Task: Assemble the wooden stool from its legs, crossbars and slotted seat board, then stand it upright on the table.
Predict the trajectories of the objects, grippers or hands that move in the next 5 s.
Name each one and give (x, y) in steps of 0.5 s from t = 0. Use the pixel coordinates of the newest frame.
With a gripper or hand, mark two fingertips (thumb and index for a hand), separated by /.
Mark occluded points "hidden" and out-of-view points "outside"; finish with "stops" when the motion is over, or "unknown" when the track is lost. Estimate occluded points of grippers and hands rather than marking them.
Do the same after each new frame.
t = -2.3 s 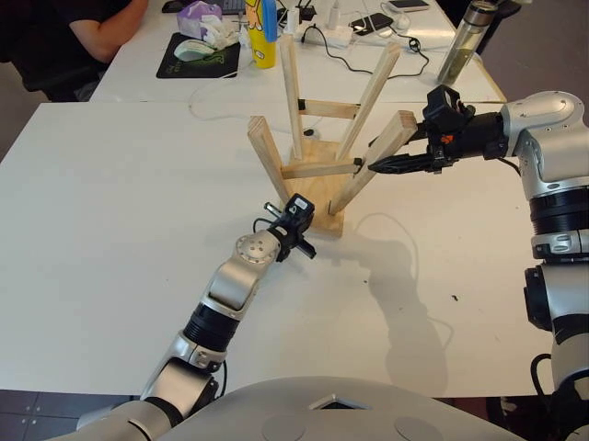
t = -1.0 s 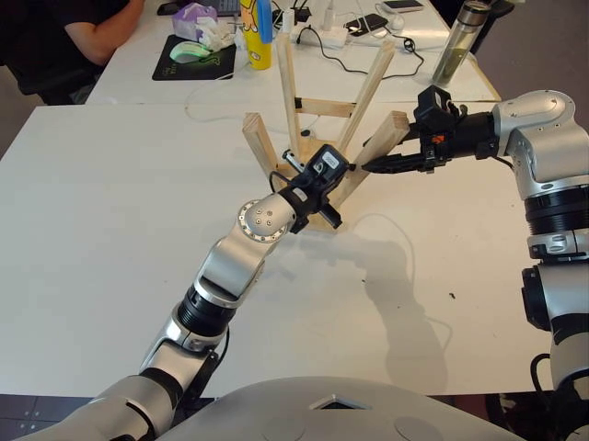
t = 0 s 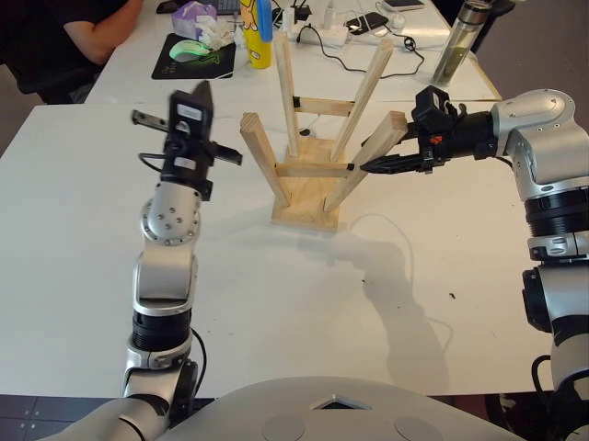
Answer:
wooden stool: (317, 150) (316, 150) (315, 149) (320, 144) (326, 139) (327, 138) (325, 139) (319, 148) (313, 157) (306, 167) (304, 166)
left gripper: (203, 81)/(208, 82) (240, 126)/(245, 128) (244, 143)/(249, 146) (237, 159)/(243, 162) (231, 175)/(236, 178) (241, 187)/(246, 190) (266, 195)/(270, 199) (279, 211)/(282, 216) (287, 228)/(291, 236) (296, 246)/(300, 255) (307, 232)/(309, 236)
right gripper: (360, 167)/(361, 143) (357, 170)/(359, 145) (353, 169)/(357, 145) (356, 191)/(366, 168) (359, 212)/(375, 191) (348, 204)/(362, 196) (344, 200)/(351, 197) (341, 208)/(345, 205) (336, 218)/(340, 215) (331, 228)/(334, 225) (329, 226)/(331, 223)

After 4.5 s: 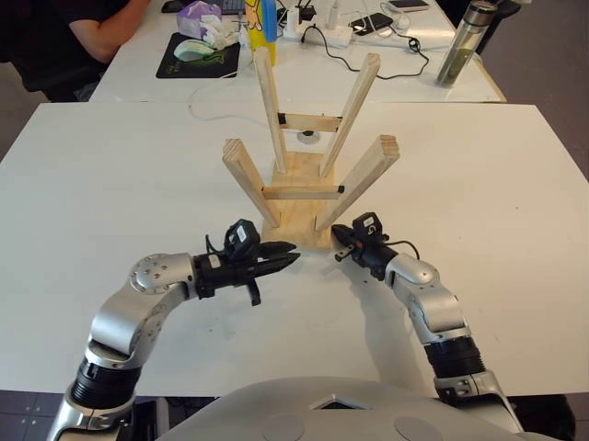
wooden stool: (306, 167) (304, 166) (304, 166) (303, 167) (304, 167) (304, 168) (303, 168) (306, 167) (318, 159) (326, 152) (328, 151)
left gripper: (296, 246)/(300, 255) (307, 232)/(309, 236) (301, 232)/(303, 234) (300, 231)/(301, 234) (298, 231)/(299, 235) (294, 232)/(295, 236) (292, 233)/(293, 237) (272, 244)/(273, 248) (253, 245)/(253, 249) (252, 199)/(254, 202) (241, 146)/(245, 147)
right gripper: (331, 228)/(334, 225) (329, 226)/(331, 223) (329, 227)/(332, 224) outside outside (377, 39)/(383, 35) (394, 87)/(399, 85) (366, 204)/(370, 201) (329, 252)/(331, 248) (357, 229)/(359, 226) (412, 176)/(417, 174)

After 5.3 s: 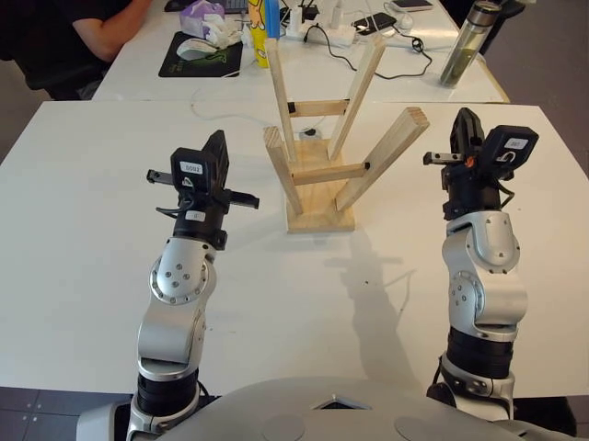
wooden stool: (329, 152) (328, 151) (322, 150) (318, 151) (306, 153) (293, 155) (288, 157) (290, 157) (294, 156) (295, 155) (308, 175)
left gripper: (219, 130)/(224, 131) (256, 143)/(260, 144) (263, 157)/(268, 159) (248, 205)/(253, 207) (270, 232)/(273, 236) (284, 227)/(285, 231) (284, 221)/(286, 225) (285, 225)/(287, 228) (283, 226)/(284, 230) (275, 238)/(276, 242) (262, 246)/(263, 250)
right gripper: (461, 108)/(467, 107) (413, 134)/(418, 131) (379, 162)/(384, 159) (361, 200)/(365, 197) (338, 224)/(341, 221) (320, 236)/(322, 232) (384, 95)/(389, 94) (376, 30)/(383, 28) (336, 100)/(341, 96) (343, 156)/(346, 152) (295, 184)/(297, 180)

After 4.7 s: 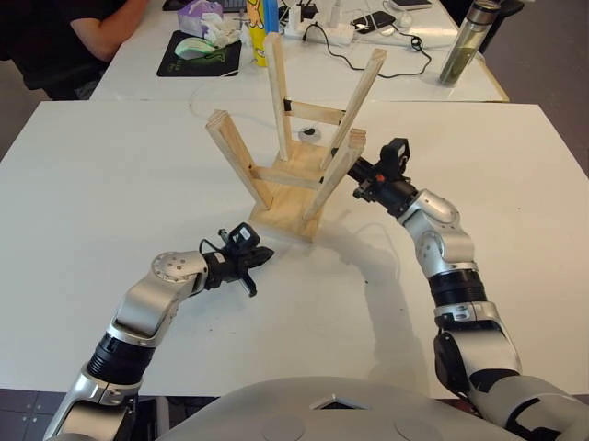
wooden stool: (295, 155) (316, 188) (329, 193) (329, 193) (327, 192) (325, 192) (320, 189) (314, 186) (312, 184) (314, 175) (315, 136)
left gripper: (272, 250)/(273, 254) (255, 243)/(257, 247) (251, 239)/(253, 243) (252, 244)/(254, 248) (255, 252)/(257, 256) (248, 248)/(249, 252) (225, 235)/(227, 238) (202, 222)/(205, 224) (207, 221)/(212, 223) (235, 220)/(240, 221) (227, 160)/(232, 163)
right gripper: (330, 152)/(333, 148) (271, 205)/(273, 201) (348, 0)/(355, 0) outside (393, 230)/(396, 226) (383, 237)/(386, 234) (389, 238)/(392, 235) (396, 239)/(399, 236) (389, 237)/(393, 234) (377, 220)/(382, 217) (394, 170)/(399, 167)

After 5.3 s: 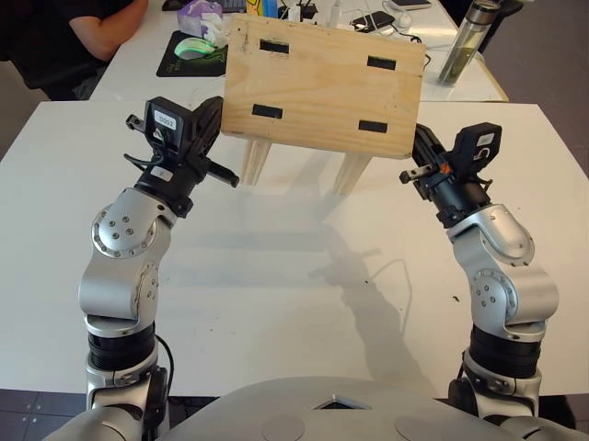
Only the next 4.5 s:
wooden stool: (318, 99) (325, 213) (319, 152) (318, 168) (300, 202) (298, 207) stops
left gripper: (218, 96)/(223, 99) (224, 158)/(228, 162) (210, 102)/(215, 106) (217, 125)/(223, 128) (186, 194)/(191, 197) (111, 231)/(116, 232) (146, 167)/(150, 169) (168, 130)/(172, 131) (183, 133)/(187, 134) (184, 133)/(188, 134)
right gripper: (411, 127)/(417, 123) (396, 151)/(400, 147) (413, 78)/(419, 74) (393, 152)/(399, 148) (368, 232)/(373, 229) (409, 188)/(413, 186) (415, 157)/(420, 155) (409, 140)/(414, 138) (396, 146)/(401, 144) (392, 144)/(397, 142)
human hand: outside outside outside outside outside outside outside (190, 19)/(202, 23) (191, 32)/(204, 36) (191, 35)/(204, 40)

